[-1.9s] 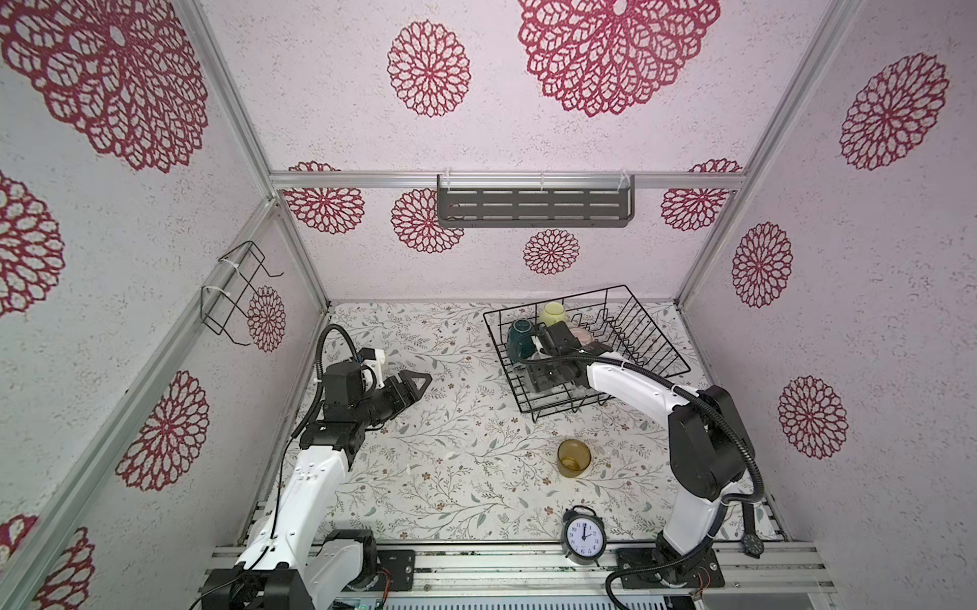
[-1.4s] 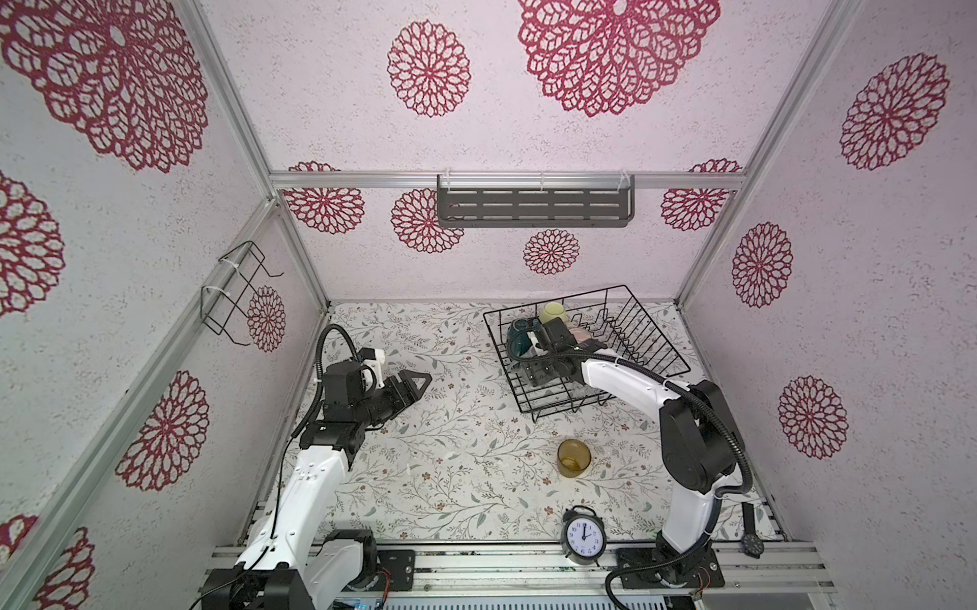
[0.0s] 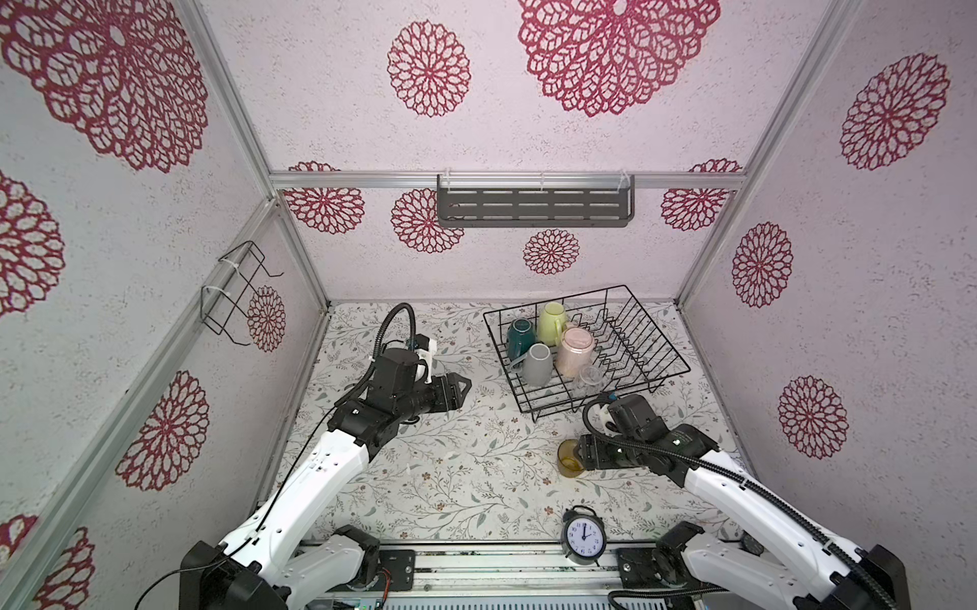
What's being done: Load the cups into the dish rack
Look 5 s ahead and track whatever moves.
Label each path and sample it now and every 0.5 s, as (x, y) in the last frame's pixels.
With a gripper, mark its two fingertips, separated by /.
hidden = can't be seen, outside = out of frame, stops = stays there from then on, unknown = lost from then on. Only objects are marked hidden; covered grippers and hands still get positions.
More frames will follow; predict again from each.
amber glass cup: (572, 457) (567, 459) (537, 457) (510, 460) (505, 461) (505, 461) (501, 458) (492, 422) (492, 395) (492, 378) (492, 374)
robot's left gripper: (446, 387)/(471, 384) (437, 404)/(464, 400) (437, 419)/(463, 416) (429, 424)/(457, 420) (453, 433)/(478, 431) (483, 460)/(504, 460) (487, 463)/(490, 464) (470, 415)/(472, 415) (476, 386)/(478, 387) (473, 370)/(475, 371) (476, 367)/(477, 368)
robot's right gripper: (575, 453)/(605, 452) (578, 455)/(588, 455) (554, 453)/(556, 453) (521, 456)/(525, 455) (514, 448)/(528, 445) (546, 421)/(568, 418) (546, 421)/(569, 418) (505, 417)/(538, 408) (492, 372)/(505, 377) (488, 365)/(485, 375) (484, 363)/(479, 373)

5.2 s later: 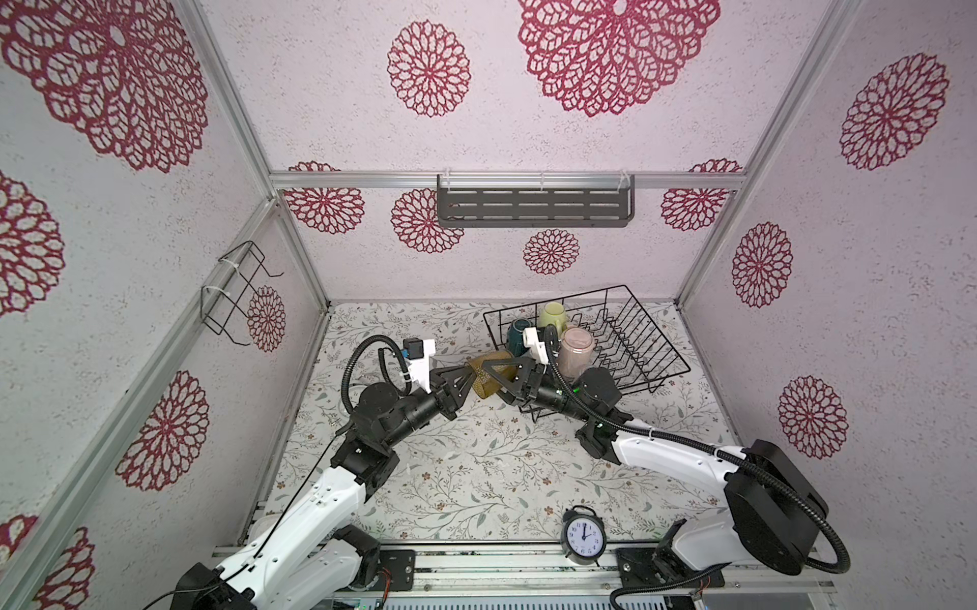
amber glass cup: (493, 374) (519, 369) (550, 366) hidden hidden hidden hidden (548, 398) (544, 398) stops
robot's left gripper: (472, 366)/(478, 368) (445, 372)/(468, 375) (429, 382)/(457, 382) (422, 388)/(453, 385) (419, 391)/(452, 387) (417, 392)/(450, 387) (417, 391)/(450, 386) (416, 393)/(449, 387) (416, 393)/(449, 387) (414, 395)/(448, 389) (395, 386)/(433, 377)
robot's right gripper: (483, 365)/(480, 374) (503, 369)/(518, 369) (530, 373)/(554, 369) (533, 378)/(559, 372) (534, 386)/(559, 379) (533, 388)/(558, 381) (532, 391)/(559, 384) (531, 391)/(559, 385) (522, 391)/(550, 384) (525, 380)/(557, 373) (582, 361)/(620, 361)

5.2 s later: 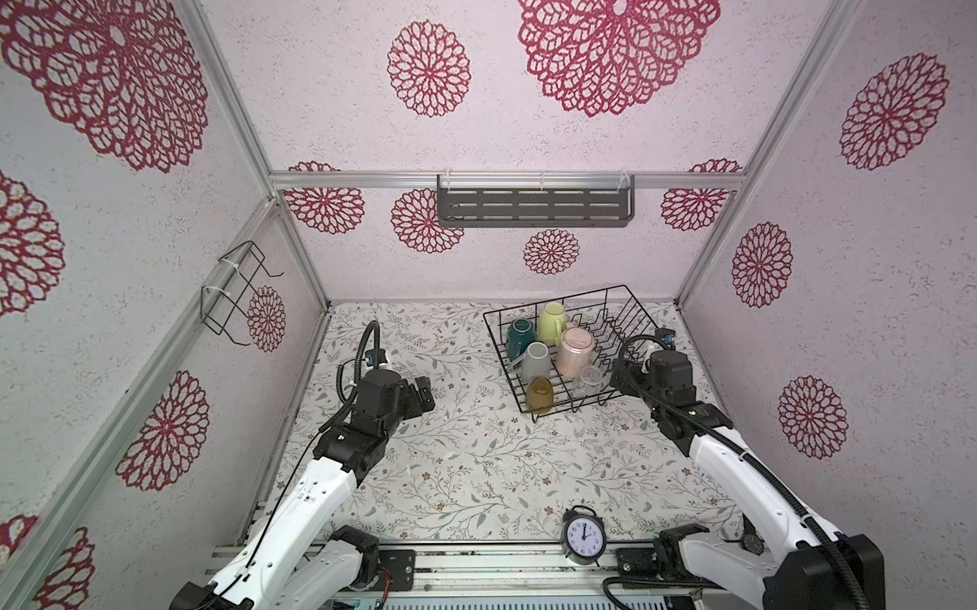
amber glass cup: (539, 395) (539, 395) (539, 395) (538, 394) (512, 395) (490, 398) (478, 400) stops
black wire dish rack: (585, 351) (585, 351) (585, 351) (579, 348) (556, 351) (539, 354) (531, 357) stops
teal mug: (521, 337) (521, 337) (521, 337) (516, 337) (496, 336) (480, 336) (470, 337) stops
yellow-green mug: (551, 322) (551, 322) (551, 322) (545, 321) (528, 322) (515, 325) stops
grey mug: (534, 363) (534, 363) (534, 363) (532, 362) (508, 362) (488, 364) (476, 364) stops
pink mug: (574, 352) (574, 352) (574, 352) (570, 351) (549, 353) (531, 356) (521, 358) stops
clear glass cup: (591, 381) (591, 381) (591, 381) (588, 378) (562, 381) (540, 386) (528, 390) stops
robot's left gripper: (388, 392)/(428, 381) (396, 394)/(435, 384) (401, 399)/(437, 388) (407, 399)/(442, 388) (407, 399)/(442, 387) (401, 398)/(436, 385) (367, 394)/(404, 377) (336, 394)/(378, 379) (334, 397)/(374, 388) (336, 383)/(376, 375) (343, 384)/(380, 377)
robot's right gripper: (613, 362)/(648, 370) (641, 373)/(667, 389) (639, 378)/(647, 386) (637, 375)/(639, 379) (613, 382)/(614, 386) (578, 394)/(580, 399) (615, 373)/(633, 389) (644, 380)/(682, 397) (633, 391)/(672, 397) (617, 392)/(655, 390) (617, 391)/(654, 389)

